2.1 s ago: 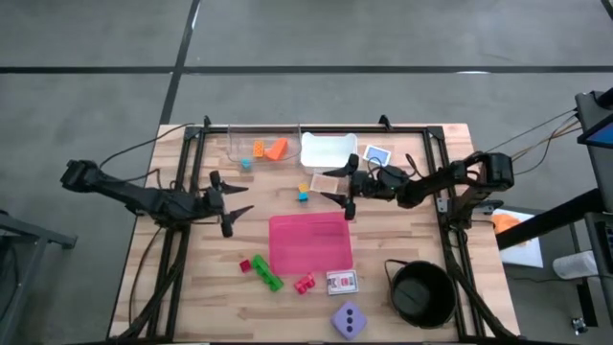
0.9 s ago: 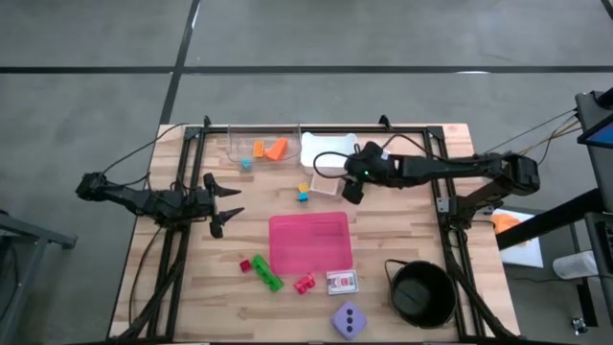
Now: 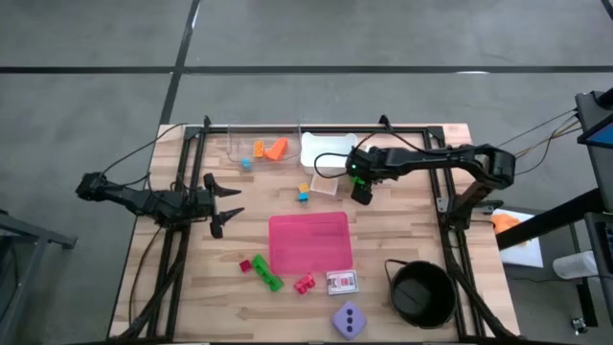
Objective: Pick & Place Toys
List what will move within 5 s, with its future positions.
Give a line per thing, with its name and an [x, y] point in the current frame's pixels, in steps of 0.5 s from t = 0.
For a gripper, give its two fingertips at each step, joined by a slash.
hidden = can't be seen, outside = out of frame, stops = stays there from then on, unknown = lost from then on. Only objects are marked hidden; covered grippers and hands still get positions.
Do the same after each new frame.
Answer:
small green block: [358, 178] [358, 178] [357, 178] [354, 178] [343, 178] [322, 181] [302, 188] [290, 194] stops
robot's left gripper: [241, 192]/[244, 208] [241, 191]/[244, 208] [241, 192]/[244, 208] [241, 192]/[244, 208] [241, 192]/[244, 208] [241, 190]/[244, 206] [239, 185]/[241, 201] [249, 176]/[254, 192] [280, 177]/[282, 195] [281, 182]/[282, 199] [290, 185]/[290, 202]
robot's right gripper: [358, 185]/[363, 172] [358, 188]/[363, 175] [359, 187]/[362, 180] [361, 193]/[364, 185] [357, 196]/[359, 188] [331, 190]/[333, 181] [297, 197]/[298, 187] [289, 200]/[289, 191] stops

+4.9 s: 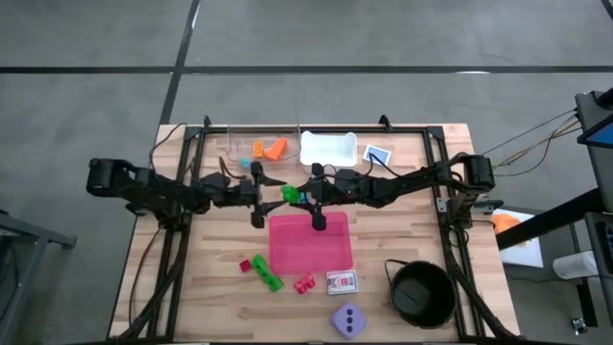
small green block: [291, 194] [291, 194] [291, 196] [290, 196] [285, 194] [281, 179] [272, 172] [264, 165] [256, 157] stops
robot's left gripper: [287, 184]/[288, 201] [295, 186]/[295, 202] [295, 189]/[295, 201] [295, 190]/[295, 202] [290, 190]/[290, 201] [286, 174]/[288, 185] [264, 141]/[270, 149] [260, 141]/[268, 151] [261, 140]/[271, 153] [272, 176]/[273, 193] [265, 224]/[260, 244]
robot's right gripper: [289, 203]/[290, 194] [289, 204]/[290, 194] [290, 209]/[289, 198] [293, 213]/[292, 195] [304, 209]/[303, 190] [335, 202]/[334, 182] [339, 200]/[339, 181] [332, 203]/[332, 184] [332, 203]/[332, 184] [332, 207]/[332, 188] [332, 211]/[331, 193]

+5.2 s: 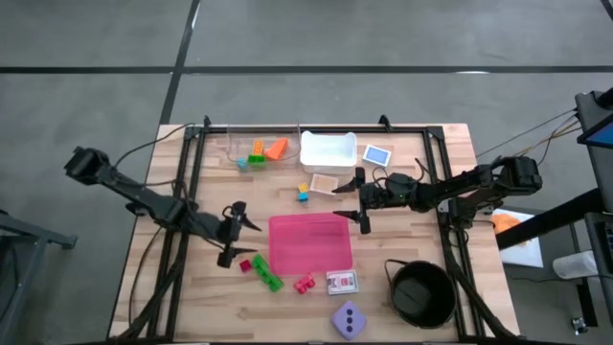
long green block: [266, 273] [266, 273] [266, 273] [267, 273] [270, 273] [269, 276] [271, 275] [275, 249] [273, 202] [270, 155] [271, 137]
robot's left gripper: [261, 231]/[257, 250] [265, 241]/[260, 260] [265, 253]/[258, 271] [265, 256]/[257, 273] [263, 257]/[258, 268] [262, 261]/[256, 271] [266, 262]/[260, 275] [280, 235]/[276, 248] [280, 173]/[282, 184] [259, 140]/[264, 149] [261, 140]/[267, 147]

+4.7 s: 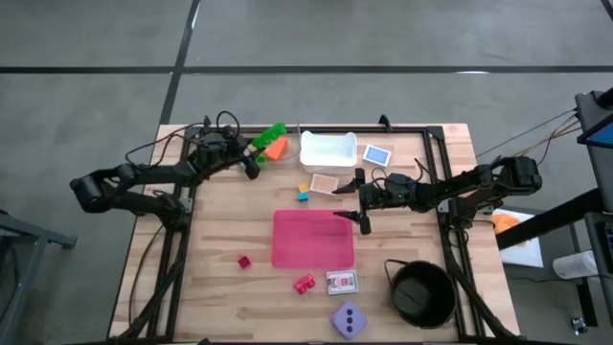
long green block: [269, 136] [273, 137] [279, 140] [286, 144] stops
robot's left gripper: [259, 140]/[265, 148] [263, 141]/[269, 148] [262, 139]/[271, 151] [271, 146]/[277, 161] [276, 172]/[278, 189] [274, 209]/[273, 227] [264, 222]/[264, 240] [257, 236]/[256, 254] [249, 249]/[248, 267] stops

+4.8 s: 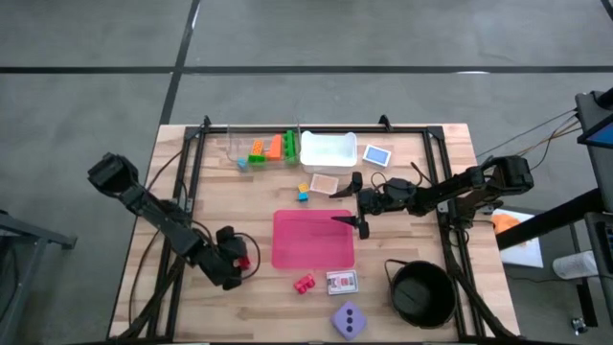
small red block: [244, 262] [245, 258] [245, 254] [260, 247] [282, 246] [292, 218] [285, 167] [273, 144] [271, 138] [270, 139] [263, 135]
robot's left gripper: [245, 251]/[248, 267] [245, 251]/[247, 265] [249, 249]/[250, 257] [265, 243]/[265, 252] [288, 242]/[285, 253] [298, 213]/[297, 223] [289, 163]/[290, 171] [272, 136]/[276, 141] [272, 135]/[280, 143] [271, 137]/[279, 146] [265, 131]/[274, 141]

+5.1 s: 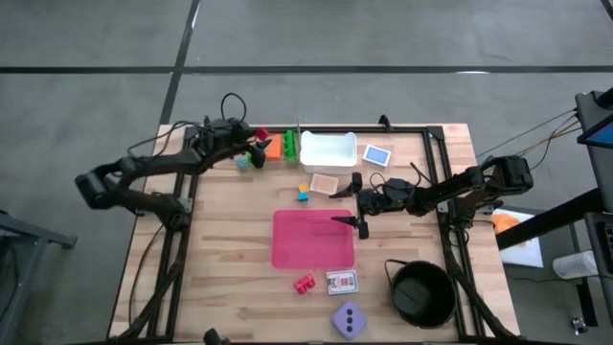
small red block: [262, 134] [258, 135] [255, 136] [253, 137] [256, 142] [257, 141] [267, 146] [275, 150] hidden hidden hidden
robot's left gripper: [263, 131]/[271, 141] [259, 136]/[269, 155] [266, 140]/[274, 160] [255, 132]/[263, 151] [258, 138]/[261, 145] [258, 134]/[265, 151] [270, 142]/[276, 160] [277, 142]/[284, 160] [282, 147]/[288, 164] stops

